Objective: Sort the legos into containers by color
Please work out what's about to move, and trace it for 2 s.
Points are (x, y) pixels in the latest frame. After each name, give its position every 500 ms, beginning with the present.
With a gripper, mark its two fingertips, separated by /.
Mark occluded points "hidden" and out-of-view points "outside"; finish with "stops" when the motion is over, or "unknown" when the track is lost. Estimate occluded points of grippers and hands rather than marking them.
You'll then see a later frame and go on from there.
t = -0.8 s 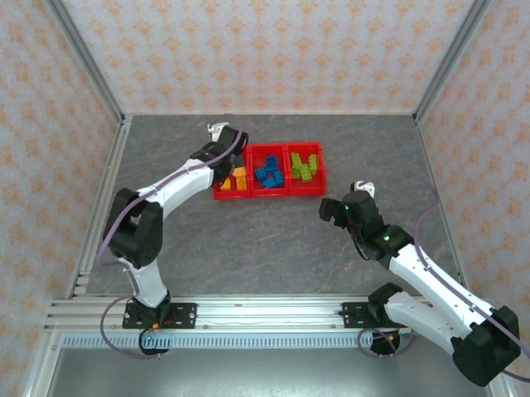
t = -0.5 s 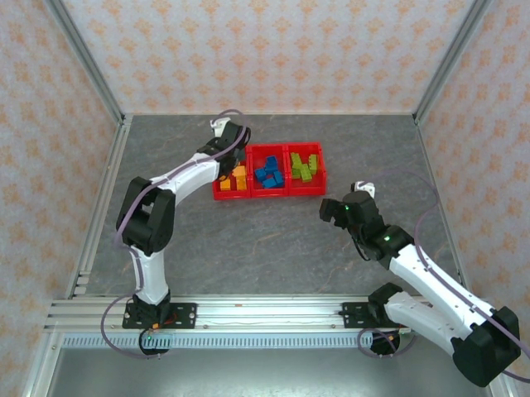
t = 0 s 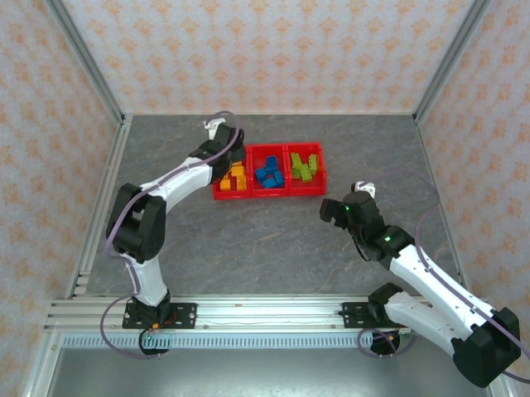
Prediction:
robot's left gripper: (211, 149)/(233, 144) (172, 161)/(202, 151) (144, 199)/(175, 189) (147, 198)/(178, 191) (142, 186)/(172, 177)
robot's right gripper: (329, 203)/(359, 209) (336, 200)/(366, 207) (374, 195)/(404, 208) (363, 185)/(391, 194) (362, 180)/(390, 188)

